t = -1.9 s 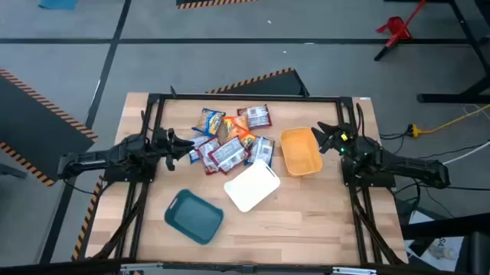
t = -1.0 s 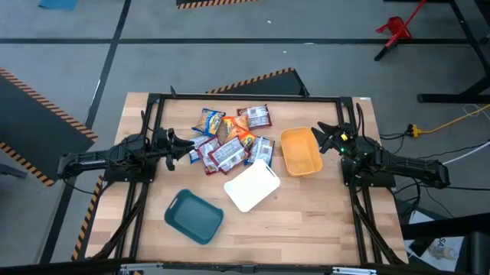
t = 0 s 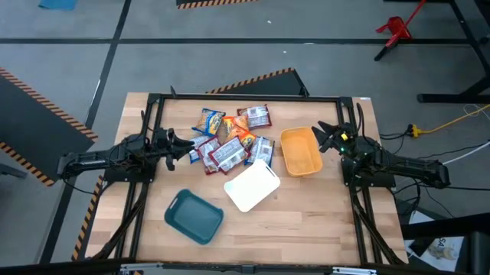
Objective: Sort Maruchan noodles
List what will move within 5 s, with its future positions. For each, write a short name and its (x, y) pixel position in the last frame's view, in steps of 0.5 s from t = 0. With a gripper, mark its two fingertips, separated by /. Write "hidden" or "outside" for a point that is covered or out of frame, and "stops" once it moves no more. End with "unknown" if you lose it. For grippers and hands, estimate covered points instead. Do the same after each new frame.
robot's left gripper: (195, 143)/(195, 147) (195, 143)/(195, 147) (189, 129)/(190, 132) (179, 115)/(180, 117) (177, 113)/(178, 114) (172, 108)/(171, 109) (195, 104)/(196, 108) (216, 115)/(220, 123) (209, 122)/(215, 128) (206, 131)/(212, 137) (205, 140)/(210, 146)
robot's right gripper: (313, 127)/(319, 122) (310, 131)/(312, 129) (313, 126)/(314, 127) (315, 124)/(316, 126) (316, 123)/(318, 124) (314, 125)/(315, 125) (324, 117)/(327, 112) (330, 116)/(338, 109) (328, 121)/(336, 115) stops

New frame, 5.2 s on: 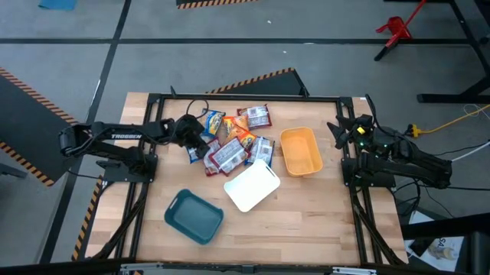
dark red snack packet: (211, 157) (214, 160) (217, 155) (225, 142) (241, 130) (267, 127) (289, 135) (296, 144) (298, 150) (296, 149) (294, 148)
robot's left gripper: (206, 143)/(211, 148) (213, 153)/(214, 154) (217, 146)/(217, 146) (223, 133)/(223, 133) (236, 120)/(236, 120) (266, 119)/(266, 119) (289, 126)/(289, 126) (300, 140)/(300, 140) (300, 144)/(300, 144) (299, 142)/(299, 144) (296, 132)/(298, 136)

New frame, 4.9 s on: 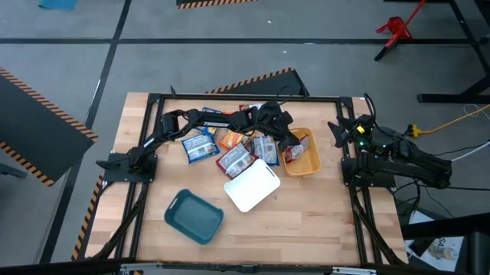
dark red snack packet: (295, 148) (291, 145) (291, 145) (291, 146) (292, 147) (293, 148) (295, 150) (297, 153) (300, 156) stops
robot's left gripper: (299, 139)/(300, 142) (292, 124)/(294, 128) (277, 110)/(280, 115) (271, 104)/(274, 109) (269, 105)/(272, 110) (268, 105)/(271, 110) (254, 99)/(257, 104) (248, 101)/(250, 106) (247, 99)/(250, 105) (245, 98)/(248, 103) (236, 109)/(237, 117)
robot's right gripper: (328, 122)/(336, 118) (328, 123)/(336, 118) (307, 136)/(315, 127) (292, 144)/(300, 134) (295, 153)/(303, 143) (293, 151)/(295, 148) (289, 147)/(289, 133) (291, 150)/(289, 135) (300, 152)/(299, 145) (296, 142)/(296, 136) (298, 130)/(302, 115)

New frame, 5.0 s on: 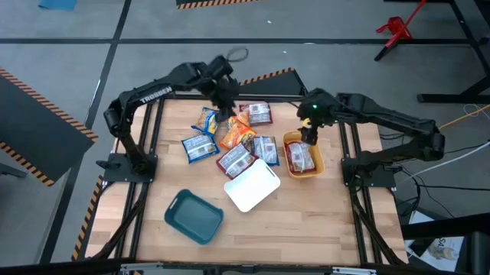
orange snack packet: (237, 135) (237, 136) (237, 137) (233, 139) (229, 138) (232, 139) (240, 155) (248, 172) (255, 186) (253, 188) (252, 190)
robot's left gripper: (236, 109)/(237, 117) (250, 116)/(249, 127) (247, 127)/(245, 137) (241, 132)/(240, 140) (240, 135)/(240, 135) (240, 130)/(240, 130) (243, 136)/(243, 136) (255, 169)/(255, 169) (259, 185)/(259, 185) (256, 189)/(256, 189) (257, 181)/(255, 186)
robot's right gripper: (298, 130)/(302, 115) (299, 137)/(303, 122) (300, 141)/(304, 127) (299, 142)/(302, 128) (298, 141)/(301, 127) stops

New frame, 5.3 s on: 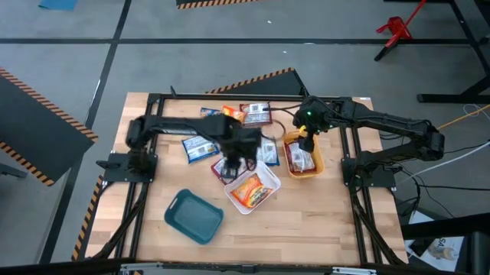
blue and white snack packet: (200, 147) (200, 147) (200, 147) (199, 147) (198, 147) (203, 149) (209, 150) (216, 162) (209, 193) (198, 211) (195, 213)
robot's left gripper: (238, 157)/(237, 164) (198, 134)/(200, 141) (183, 138)/(185, 146) (188, 140)/(189, 148) (189, 143)/(190, 150) (191, 148)/(191, 149) (199, 150)/(199, 150) (206, 162)/(206, 162) (194, 193)/(194, 193) (180, 206)/(180, 206) (182, 208)/(182, 208)

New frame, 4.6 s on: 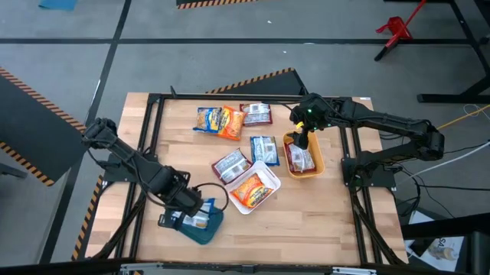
robot's left gripper: (180, 205)/(180, 205) (182, 208)/(182, 208) (186, 206)/(185, 207) (192, 200)/(191, 201) (212, 182)/(212, 184) (216, 155)/(216, 156) (224, 125)/(224, 126) (222, 125)/(223, 127) (215, 126)/(218, 131) (204, 119)/(212, 129) (196, 122)/(205, 132)

